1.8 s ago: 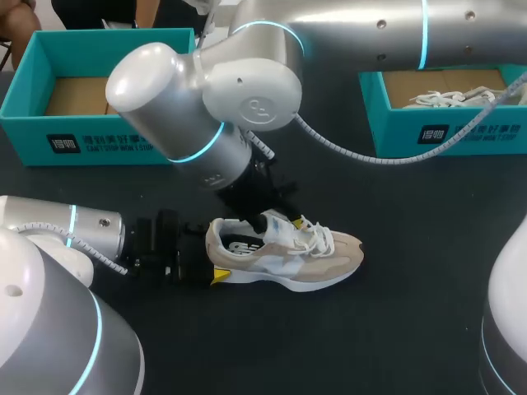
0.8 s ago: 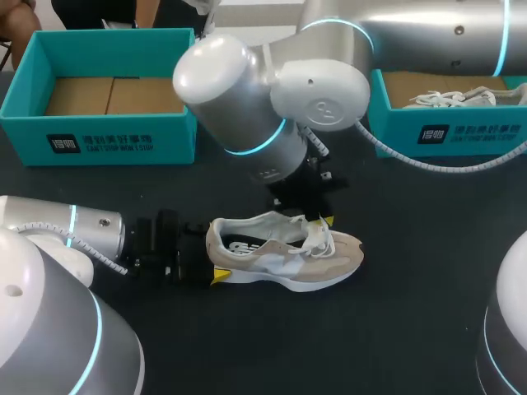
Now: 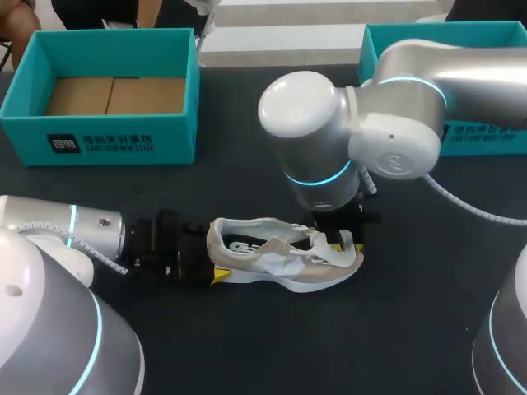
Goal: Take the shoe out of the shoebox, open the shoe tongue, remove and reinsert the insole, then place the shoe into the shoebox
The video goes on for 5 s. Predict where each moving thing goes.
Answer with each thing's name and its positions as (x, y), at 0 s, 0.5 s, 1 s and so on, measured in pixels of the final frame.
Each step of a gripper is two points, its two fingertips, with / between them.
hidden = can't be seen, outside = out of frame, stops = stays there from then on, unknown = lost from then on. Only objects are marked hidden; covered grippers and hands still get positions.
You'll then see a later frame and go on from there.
robot's right gripper: (344, 250)/(355, 249) (330, 234)/(373, 233) (298, 173)/(345, 173) (266, 176)/(310, 160) (269, 178)/(311, 158) (239, 209)/(265, 177) (252, 222)/(254, 215) (253, 225)/(253, 225) (257, 230)/(257, 230) (273, 244)/(273, 244) (268, 245)/(268, 245)

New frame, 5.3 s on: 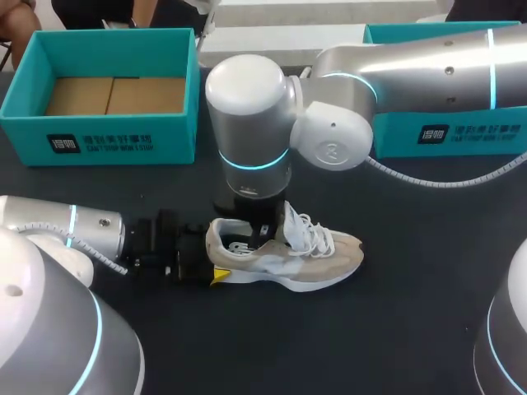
black insole with white logo: (280, 252) (280, 253) (277, 251) (266, 242) (255, 233) (250, 230) stops
robot's right gripper: (269, 248)/(270, 246) (262, 255)/(264, 248) (267, 257)/(267, 257) (275, 230)/(275, 230) (241, 211)/(241, 211) (232, 225)/(239, 206) (243, 237)/(248, 208) (239, 227)/(244, 205) (232, 230)/(237, 215) (231, 224)/(232, 219) (225, 220)/(225, 215)

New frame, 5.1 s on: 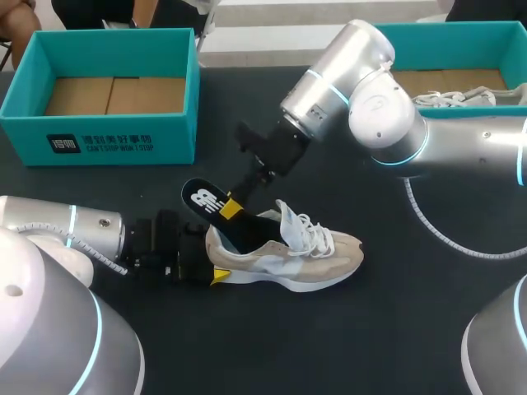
black insole with white logo: (250, 230) (249, 230) (245, 225) (231, 179) (238, 167) (237, 156) (253, 124) (267, 130) (293, 136) (314, 131) (316, 138)
robot's right gripper: (224, 220)/(223, 215) (220, 220)/(219, 217) (217, 211)/(217, 211) (209, 161)/(209, 161) (219, 151)/(219, 150) (217, 139)/(217, 138) (236, 96)/(236, 96) (259, 94)/(259, 94) (287, 97)/(287, 97) (303, 91)/(303, 91) (305, 97)/(305, 97)

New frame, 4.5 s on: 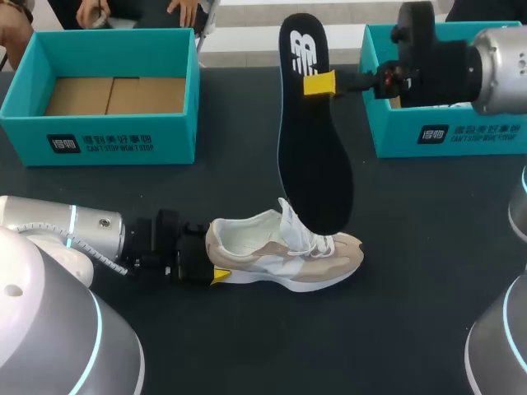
black insole with white logo: (314, 131) (316, 138) (319, 141) stops
robot's left gripper: (225, 242)/(228, 275) (225, 242)/(228, 275) (225, 242)/(228, 275) (223, 240)/(227, 275) (215, 233)/(217, 270) (212, 228)/(211, 264) (207, 221)/(207, 257) (205, 207)/(208, 244) (213, 203)/(216, 239) (216, 205)/(220, 241) (215, 210)/(220, 247)

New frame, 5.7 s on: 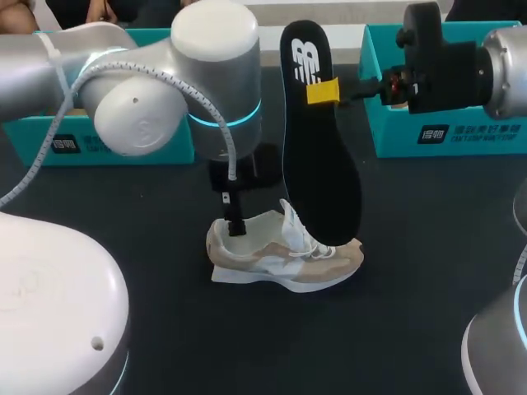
beige and white sneaker: (283, 253) (283, 253) (283, 253) (284, 253) (283, 248) (282, 241) (267, 235) (252, 228) (255, 229) (262, 232) (266, 240)
robot's left gripper: (232, 200)/(237, 238) (255, 199)/(259, 237) (274, 218)/(276, 243) (279, 236)/(279, 237) (278, 231)/(278, 232) (277, 227)/(277, 229) (264, 225)/(263, 226) (257, 217)/(255, 218) (256, 218)/(255, 217) (267, 219)/(265, 218) (284, 232)/(282, 232)

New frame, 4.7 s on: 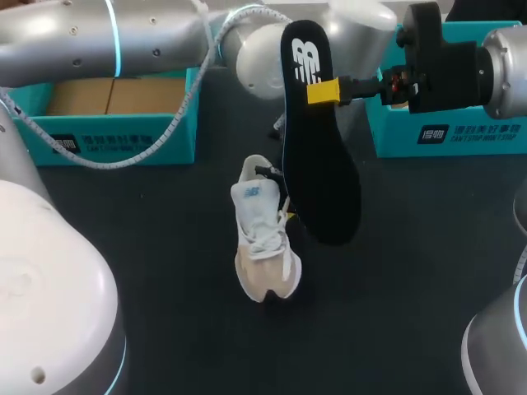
beige and white sneaker: (265, 233) (267, 245) (269, 258) (269, 263) stops
black insole with white logo: (319, 141) (319, 141) (319, 141) (319, 141) (319, 141) (319, 141) (319, 141) (327, 139) (336, 137) (333, 139) (331, 141)
robot's left gripper: (276, 224)/(275, 224) (283, 238)/(281, 238) (285, 257)/(281, 256) (311, 234)/(276, 232) (309, 181)/(264, 185) (294, 152)/(246, 159) (285, 146)/(239, 160) (285, 132)/(242, 151) (258, 108)/(229, 136) (252, 104)/(240, 142) (251, 110)/(246, 147)
robot's right gripper: (307, 100)/(307, 100) (307, 100)/(307, 100) (307, 100)/(307, 100) (307, 100)/(307, 100) (307, 100)/(307, 100) (307, 100)/(307, 100) (307, 100)/(307, 100) (312, 94)/(312, 94) (334, 89)/(334, 90) (333, 93)/(333, 94) (336, 98)/(336, 99)

